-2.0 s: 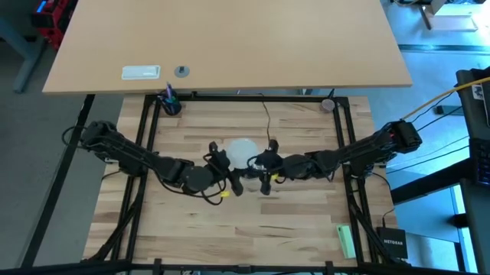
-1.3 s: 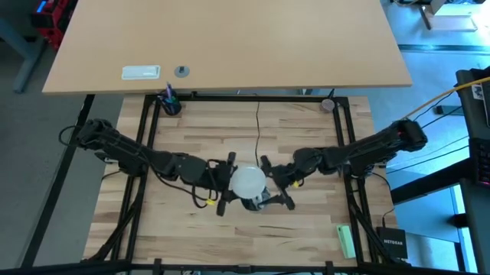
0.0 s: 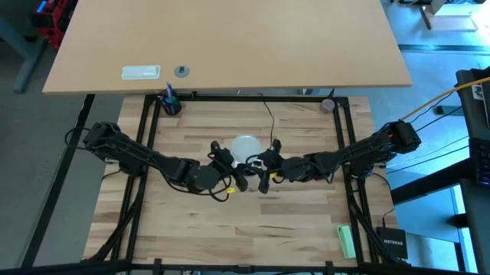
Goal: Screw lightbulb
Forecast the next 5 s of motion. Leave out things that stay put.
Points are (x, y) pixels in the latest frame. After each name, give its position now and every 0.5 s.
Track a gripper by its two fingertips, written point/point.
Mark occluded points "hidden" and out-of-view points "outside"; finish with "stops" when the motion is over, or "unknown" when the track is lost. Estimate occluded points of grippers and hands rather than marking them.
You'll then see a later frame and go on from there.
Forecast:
white globe lightbulb: (246, 152) (246, 162) (251, 182) (250, 174) (245, 162) (241, 159) (250, 190) (250, 193) (247, 164) (245, 160) (245, 169)
chrome lamp base with cord: (250, 178) (246, 178) (250, 197) (251, 191) (250, 181) (250, 180) (255, 201) (252, 205) (252, 184) (251, 179) (251, 184)
robot's left gripper: (248, 154)/(253, 161) (249, 162)/(253, 169) (259, 192)/(257, 201) (258, 188)/(257, 197) (249, 151)/(254, 157) (247, 157)/(252, 165) (257, 191)/(256, 201) (256, 195)/(253, 204) (252, 172)/(254, 180) (248, 159)/(253, 166) (253, 175)/(255, 183)
robot's right gripper: (245, 161)/(249, 153) (249, 179)/(251, 158) (254, 210)/(244, 193) (248, 198)/(244, 188) (244, 151)/(249, 143) (244, 178)/(247, 157) (255, 213)/(244, 194) (251, 211)/(244, 198) (242, 179)/(244, 170) (245, 167)/(248, 158) (255, 199)/(251, 178)

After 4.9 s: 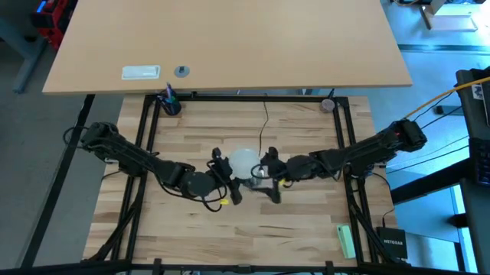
white globe lightbulb: (244, 164) (248, 186) (251, 193) (250, 173) (248, 167) (248, 188) (248, 195) (250, 180) (247, 167) (247, 183) (247, 181)
chrome lamp base with cord: (250, 180) (253, 200) (253, 207) (253, 191) (252, 182) (256, 200) (256, 208) (251, 194) (252, 183) (255, 195) (255, 194)
robot's left gripper: (249, 165)/(253, 172) (257, 196)/(254, 205) (257, 198)/(254, 206) (253, 168)/(256, 176) (252, 165)/(256, 172) (256, 189)/(256, 198) (257, 196)/(255, 206) (256, 187)/(256, 196) (251, 165)/(256, 172) (254, 178)/(255, 186) (257, 198)/(255, 207)
robot's right gripper: (250, 189)/(250, 168) (255, 217)/(244, 198) (252, 215)/(244, 201) (247, 171)/(249, 162) (246, 174)/(249, 162) (260, 209)/(250, 187) (255, 217)/(245, 201) (245, 197)/(243, 188) (247, 168)/(251, 160) (252, 203)/(248, 182) (256, 220)/(246, 203)

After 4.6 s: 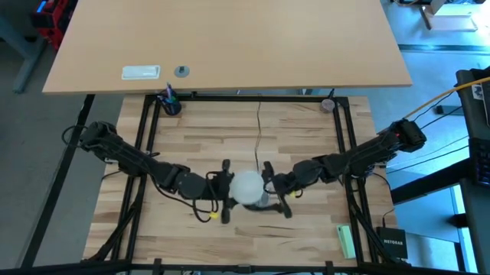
white globe lightbulb: (247, 187) (247, 180) (247, 172) (247, 164) (249, 189) (250, 198) (251, 186) (250, 183) (248, 190) (247, 197) (248, 194)
chrome lamp base with cord: (256, 199) (254, 193) (253, 187) (252, 181) (253, 201) (252, 211) (249, 199) (249, 196) (251, 201) (253, 207) (252, 205)
robot's left gripper: (255, 186)/(256, 195) (257, 198)/(254, 207) (254, 179)/(256, 187) (251, 166)/(255, 174) (255, 189)/(255, 198) (256, 201)/(254, 210) (256, 195)/(255, 204) (248, 167)/(252, 174) (251, 179)/(253, 188) (255, 198)/(252, 207) (255, 195)/(253, 204)
robot's right gripper: (255, 209)/(248, 189) (256, 219)/(247, 204) (245, 189)/(245, 179) (245, 173)/(248, 161) (259, 209)/(251, 190) (254, 221)/(244, 203) (247, 208)/(243, 198) (244, 171)/(246, 163) (253, 194)/(251, 173) (255, 216)/(245, 199) (248, 206)/(244, 197)

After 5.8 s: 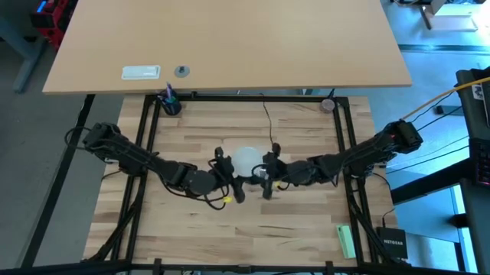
white globe lightbulb: (247, 163) (247, 178) (247, 190) (247, 187) (248, 184) (248, 179) (248, 173) (249, 166) (249, 170) (250, 189) (249, 185)
chrome lamp base with cord: (251, 180) (252, 196) (253, 207) (254, 202) (255, 198) (256, 193) (255, 188) (255, 183) (255, 186) (255, 201) (253, 196)
robot's left gripper: (252, 165)/(256, 172) (254, 186)/(254, 195) (255, 193)/(253, 201) (250, 163)/(253, 171) (252, 165)/(255, 172) (257, 191)/(255, 200) (257, 196)/(254, 205) (256, 174)/(257, 182) (253, 165)/(257, 173) (256, 192)/(255, 201) (258, 191)/(256, 199)
robot's right gripper: (245, 170)/(249, 157) (256, 202)/(250, 183) (255, 215)/(246, 200) (248, 167)/(251, 158) (246, 179)/(248, 164) (263, 216)/(251, 195) (258, 220)/(249, 203) (249, 179)/(251, 170) (249, 179)/(251, 167) (261, 206)/(254, 186) (256, 203)/(251, 190)

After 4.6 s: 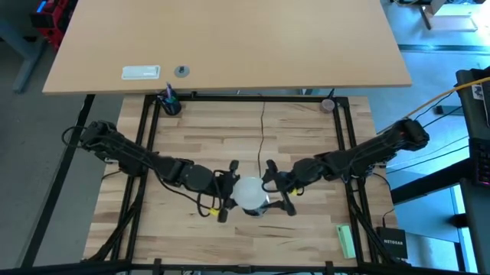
white globe lightbulb: (250, 193) (249, 183) (247, 173) (247, 165) (247, 171) (250, 172) (253, 177) (253, 198) (251, 201) (249, 178) (247, 167)
chrome lamp base with cord: (255, 204) (253, 194) (251, 185) (249, 178) (249, 181) (247, 182) (246, 188) (247, 209) (247, 211) (248, 192) (251, 184)
robot's left gripper: (257, 193)/(255, 202) (258, 187)/(257, 196) (251, 165)/(254, 172) (249, 165)/(252, 173) (251, 170)/(253, 178) (251, 168)/(253, 176) (253, 178)/(254, 186) (255, 201)/(253, 210) (255, 202)/(253, 211) (251, 169)/(254, 177) (250, 164)/(254, 171)
robot's right gripper: (259, 207)/(253, 188) (254, 197)/(251, 187) (253, 185)/(254, 178) (255, 193)/(255, 186) (256, 178)/(257, 172) (249, 195)/(248, 189) (257, 196)/(256, 188) (256, 219)/(247, 203) (248, 218)/(242, 207) (244, 176)/(247, 167) (245, 175)/(249, 163)

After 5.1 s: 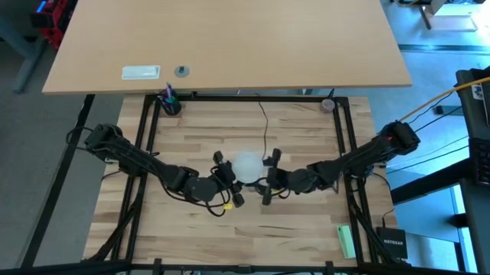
white globe lightbulb: (247, 167) (253, 192) (252, 197) (251, 187) (250, 172) (249, 189) (246, 207) (246, 209) (251, 178) (251, 176) (250, 195)
chrome lamp base with cord: (252, 184) (259, 200) (259, 205) (258, 198) (256, 188) (256, 197) (253, 218) (251, 220) (254, 193) (256, 187) (256, 202)
robot's left gripper: (250, 165)/(254, 173) (260, 192)/(259, 201) (259, 209)/(256, 218) (260, 183)/(261, 191) (256, 168)/(260, 176) (255, 181)/(257, 190) (254, 213)/(249, 222) (254, 212)/(249, 220) (257, 175)/(259, 183) (255, 172)/(258, 180) (257, 196)/(256, 205)
robot's right gripper: (245, 179)/(249, 163) (261, 205)/(256, 186) (258, 229)/(248, 215) (250, 192)/(250, 182) (251, 174)/(254, 165) (263, 198)/(260, 173) (261, 231)/(248, 209) (251, 227)/(245, 215) (250, 183)/(253, 173) (251, 188)/(254, 173) (260, 209)/(256, 185)

